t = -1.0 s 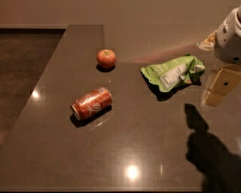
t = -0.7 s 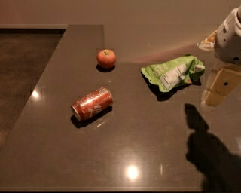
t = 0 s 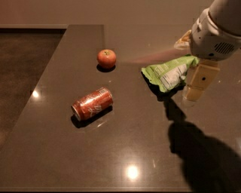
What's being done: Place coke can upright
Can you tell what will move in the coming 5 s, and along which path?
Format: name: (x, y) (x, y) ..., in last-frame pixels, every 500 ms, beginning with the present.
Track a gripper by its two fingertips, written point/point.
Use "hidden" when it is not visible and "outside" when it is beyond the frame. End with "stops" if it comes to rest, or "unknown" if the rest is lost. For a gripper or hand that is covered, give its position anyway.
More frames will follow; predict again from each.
red coke can: (92, 104) (92, 104) (92, 104) (92, 104) (92, 104) (92, 104) (92, 104) (95, 102) (101, 93) (106, 90) (107, 89)
robot gripper: (187, 104)/(176, 46) (168, 107)/(149, 53) (147, 113)/(120, 61) (128, 121)/(95, 73) (115, 126)/(79, 82) (105, 129)/(72, 89) (98, 130)/(72, 96) (94, 121)/(79, 95) (95, 109)/(85, 84) (97, 103)/(93, 77) (95, 98)/(96, 75)

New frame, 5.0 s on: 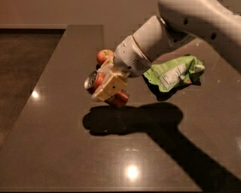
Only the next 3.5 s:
red coke can: (107, 89) (103, 89) (99, 90) (96, 91) (94, 93) (96, 96) (97, 97) (98, 98)
robot gripper: (95, 98)/(96, 75) (90, 96)/(95, 74) (84, 93)/(93, 72) (81, 92)/(91, 72) (79, 94)/(90, 75) (82, 97)/(92, 78) (84, 99)/(95, 80) (85, 100)/(96, 81)

